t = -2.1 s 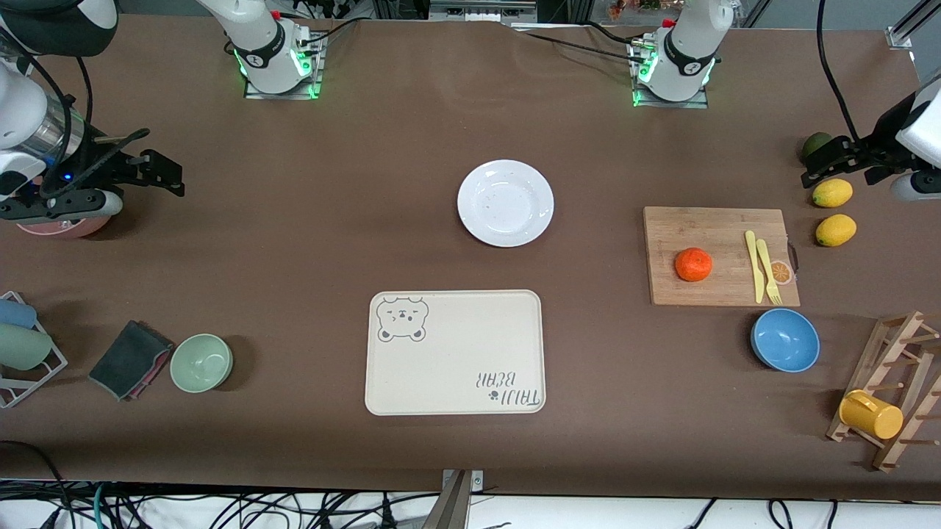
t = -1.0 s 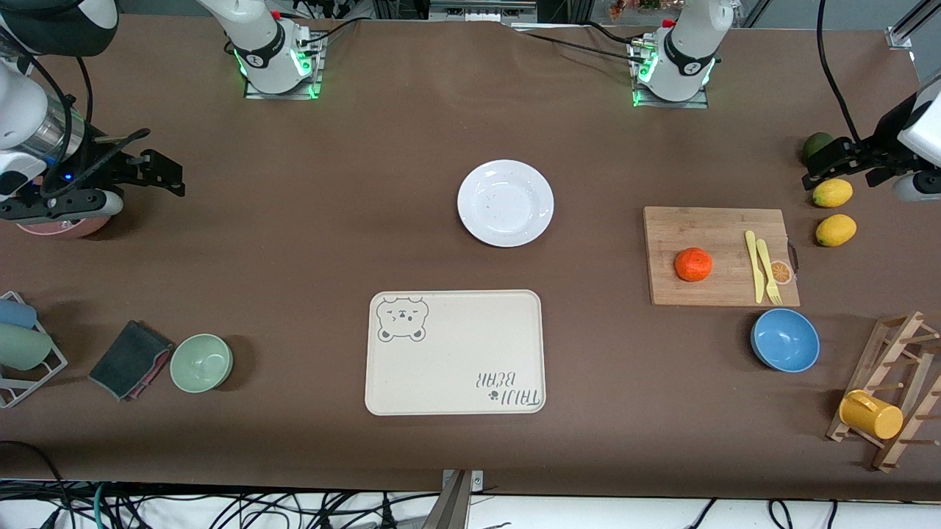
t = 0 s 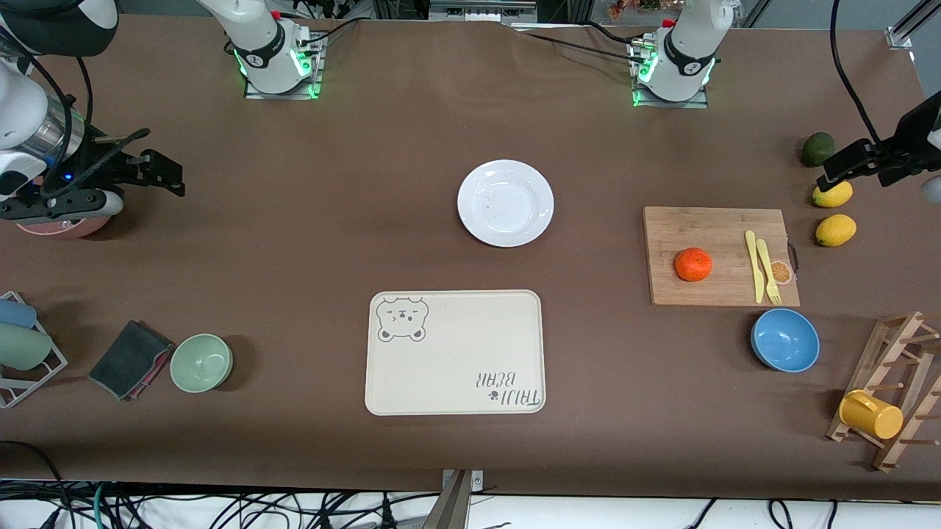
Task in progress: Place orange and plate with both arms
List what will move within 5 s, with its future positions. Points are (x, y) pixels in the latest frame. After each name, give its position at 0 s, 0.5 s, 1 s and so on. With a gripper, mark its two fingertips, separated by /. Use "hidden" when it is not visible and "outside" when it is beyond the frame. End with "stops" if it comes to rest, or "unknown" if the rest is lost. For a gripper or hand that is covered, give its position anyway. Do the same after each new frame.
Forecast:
orange: (692, 264) (692, 264) (692, 264) (692, 264) (692, 264) (692, 264) (691, 265) (666, 265) (612, 253) (541, 226) (515, 210)
robot's left gripper: (821, 185)/(878, 181) (814, 186)/(868, 180) (789, 204)/(837, 198) (753, 244)/(796, 238) (700, 260)/(741, 258) (685, 264)/(723, 263) (677, 263)/(713, 261) (671, 267)/(700, 266) (592, 252)/(622, 253) (521, 219)/(551, 221) (494, 197)/(523, 199)

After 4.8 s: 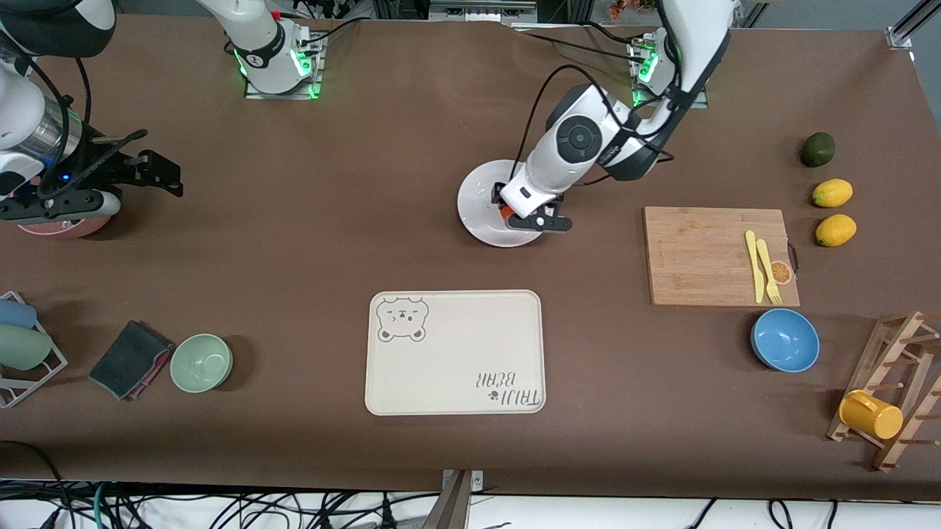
robot's left gripper: (500, 203)/(529, 206) (493, 194)/(521, 196) (492, 199)/(525, 201) (561, 240)/(603, 233) (693, 239)/(737, 228) (774, 222)/(821, 208) (790, 217)/(837, 203) (805, 210)/(852, 195) stops
robot's right gripper: (124, 197)/(178, 191) (124, 197)/(178, 191) (127, 196)/(182, 190) (130, 195)/(185, 188) (203, 186)/(250, 174) (305, 204)/(341, 191) (387, 218)/(415, 209) (431, 226)/(454, 218) (449, 224)/(466, 216) (463, 222)/(475, 216) (469, 221)/(476, 217)

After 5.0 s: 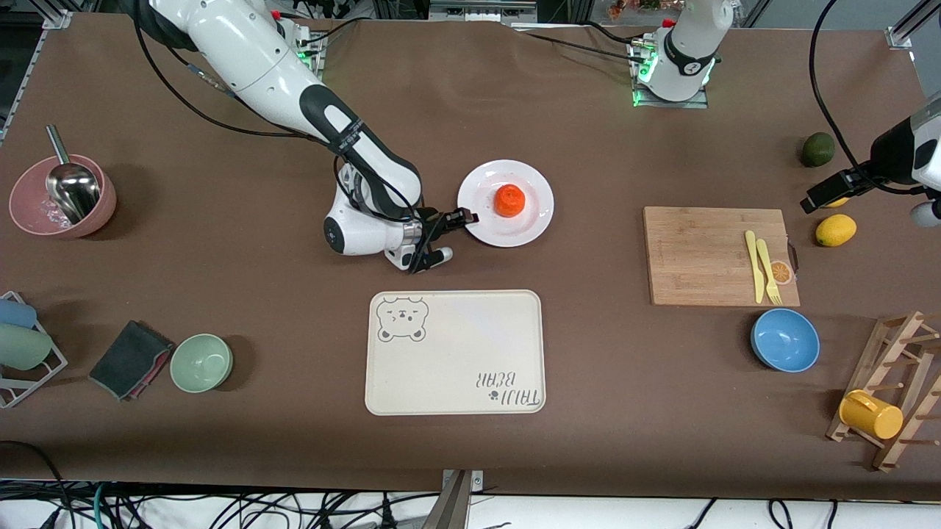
orange: (509, 200) (510, 203) (514, 225) (510, 253) (493, 303) (481, 346) (478, 363) stops
white plate: (506, 203) (507, 204) (511, 214) (507, 236) (492, 284) (482, 327) (481, 344) stops
robot's right gripper: (468, 221)/(476, 217) (473, 219)/(476, 218) (474, 224)/(475, 223) (476, 245)/(478, 244) (448, 292)/(450, 291) (441, 338)/(443, 337) (439, 345)/(443, 344) (419, 351)/(443, 340) (363, 331)/(399, 315) (284, 297)/(331, 280) (200, 242)/(258, 227)

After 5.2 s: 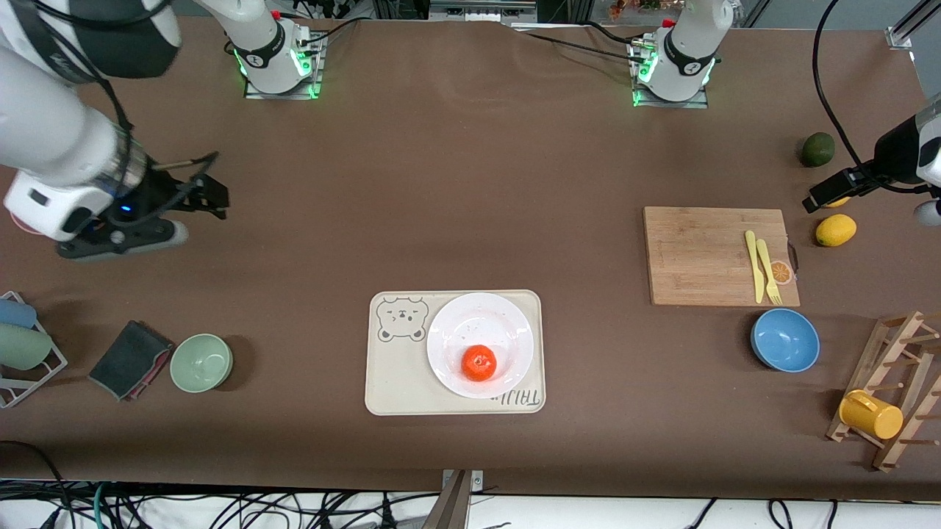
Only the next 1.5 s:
robot's right gripper: (161, 224)/(220, 213) (142, 202)/(198, 196) (129, 194)/(184, 190) (129, 194)/(183, 190)

